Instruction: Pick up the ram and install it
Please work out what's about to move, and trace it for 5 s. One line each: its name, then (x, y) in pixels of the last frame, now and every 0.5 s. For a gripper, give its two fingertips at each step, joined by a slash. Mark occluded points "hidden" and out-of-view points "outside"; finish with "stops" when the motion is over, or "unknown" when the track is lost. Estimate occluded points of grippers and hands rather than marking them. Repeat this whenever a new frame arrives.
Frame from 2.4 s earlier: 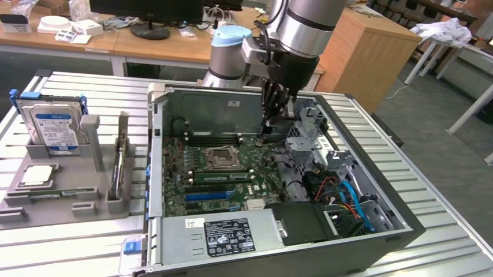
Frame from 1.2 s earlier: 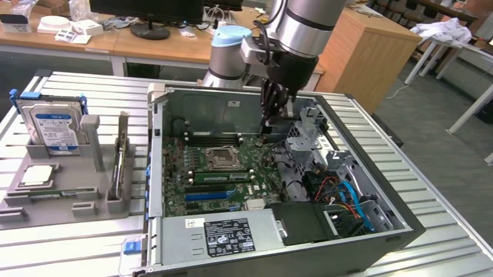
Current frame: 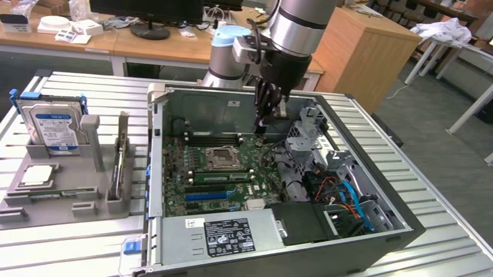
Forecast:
black two-finger gripper: (260, 133)/(259, 129) (256, 133)/(255, 129) (253, 133)/(252, 129) (249, 133)/(248, 129) (245, 133)/(244, 129) (241, 133)/(241, 129) (238, 133)/(238, 129) (235, 133)/(235, 129) (232, 133)/(232, 129) stops

